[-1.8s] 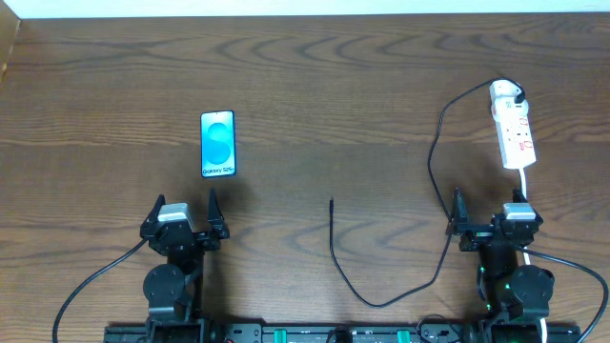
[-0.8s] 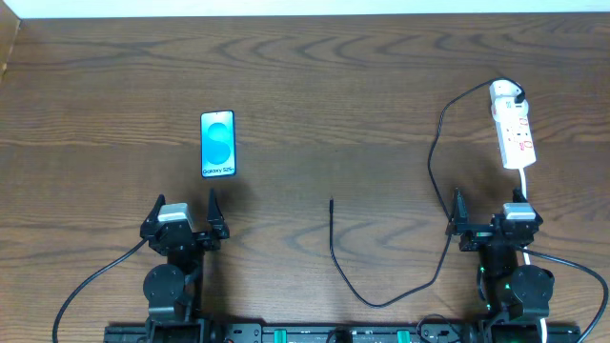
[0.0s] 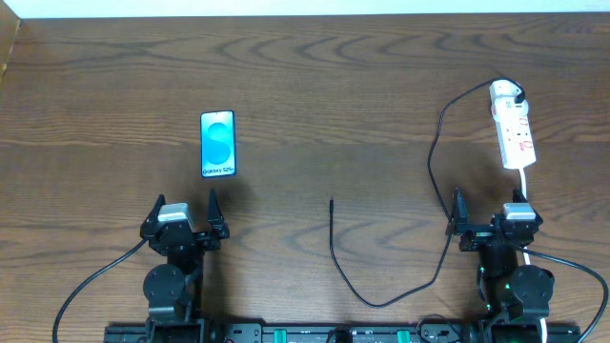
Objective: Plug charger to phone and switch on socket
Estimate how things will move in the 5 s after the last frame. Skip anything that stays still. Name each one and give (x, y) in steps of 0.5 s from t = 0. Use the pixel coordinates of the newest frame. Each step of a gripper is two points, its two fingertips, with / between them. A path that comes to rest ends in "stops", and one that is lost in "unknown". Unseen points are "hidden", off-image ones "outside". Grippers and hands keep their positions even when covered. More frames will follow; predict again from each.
robot's left gripper: (165, 196)/(212, 192) (165, 196)/(212, 192) (165, 196)/(212, 192) (165, 196)/(212, 192) (165, 197)/(211, 192) (131, 165)/(187, 159) (139, 115)/(193, 113) (164, 123)/(210, 122) (182, 133)/(228, 131) (184, 128)/(230, 126) (195, 136)/(237, 134)

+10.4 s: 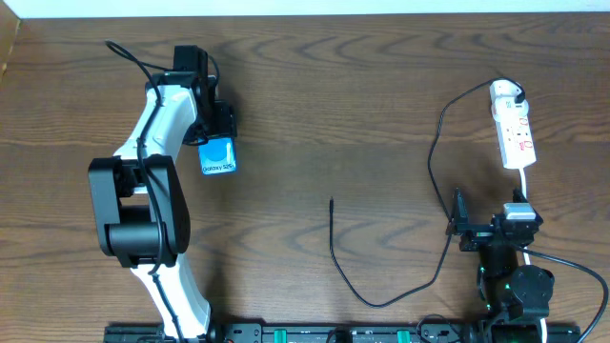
blue-screen smartphone: (215, 140) (216, 145) (216, 150) (216, 154) (216, 154) (216, 154) (216, 154) (216, 154) (216, 154) (216, 154) (212, 146)
robot's left gripper: (199, 135)/(229, 132) (202, 148)/(231, 145) (202, 151)/(232, 148) (200, 153)/(235, 150) (199, 156)/(236, 153) (199, 157)/(237, 153) (199, 157)/(237, 153) (202, 156)/(233, 153) (203, 156)/(232, 153) (203, 156)/(232, 153) (198, 147)/(228, 144)

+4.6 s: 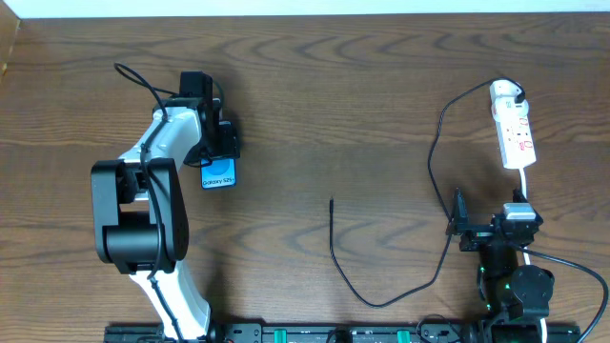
blue-screen smartphone: (216, 154) (211, 144) (249, 138) (282, 131) (290, 129) stops
robot's left gripper: (203, 156)/(232, 153) (197, 144)/(227, 141) (238, 142)/(263, 132) (280, 143)/(287, 112) (292, 141)/(292, 105) stops

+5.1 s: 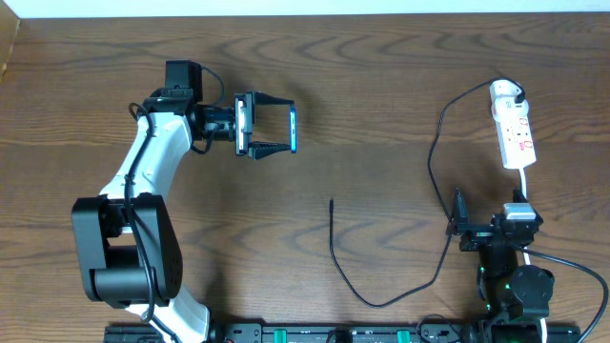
blue-screen smartphone: (293, 129) (293, 129) (291, 127) (289, 117) (288, 106) (288, 103) (288, 100) (284, 99) (281, 98) (309, 100) (313, 101)
robot's left gripper: (292, 141)/(292, 104) (292, 141)/(292, 104) (290, 142)/(291, 106) (287, 130)/(289, 95) (287, 116)/(288, 81) (287, 115)/(287, 80) (287, 112)/(287, 77) (283, 109)/(283, 75) (282, 109)/(283, 75) (307, 109)/(312, 76) (311, 110)/(317, 78)
robot's right gripper: (458, 190)/(512, 190) (458, 190)/(512, 190) (458, 190)/(512, 190) (458, 190)/(512, 190) (459, 190)/(513, 189) (472, 179)/(531, 180) (464, 158)/(524, 151) (428, 109)/(476, 91) (409, 100)/(444, 84) (388, 106)/(418, 96) (356, 124)/(382, 112)

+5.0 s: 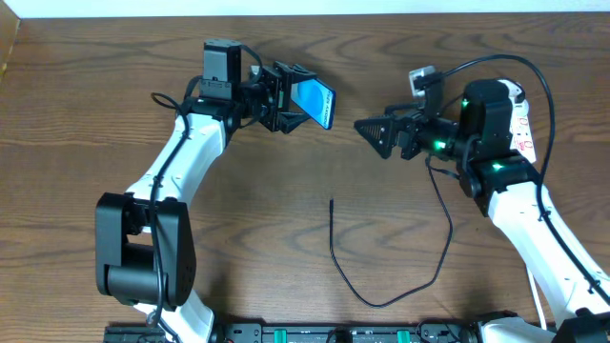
blue-screen smartphone: (313, 101) (334, 110) (352, 118) (360, 121) (368, 123) (371, 125) (373, 126) (373, 126) (375, 124) (393, 107) (402, 92)
robot's left gripper: (311, 110)/(317, 78) (329, 117)/(338, 86) (342, 123)/(353, 93) (349, 127)/(359, 96) (359, 131)/(369, 99) (360, 132)/(370, 100) (362, 133)/(373, 102) (362, 133)/(373, 102) (363, 131)/(373, 99) (361, 122)/(372, 81) (342, 99)/(349, 58)
robot's right gripper: (356, 124)/(382, 112) (347, 129)/(375, 119) (350, 127)/(380, 118) (353, 125)/(383, 118) (350, 126)/(379, 119) (356, 125)/(374, 120) (359, 124)/(372, 121) (365, 122)/(370, 121) (370, 123)/(370, 123) (409, 105)/(409, 105) (414, 88)/(414, 88)

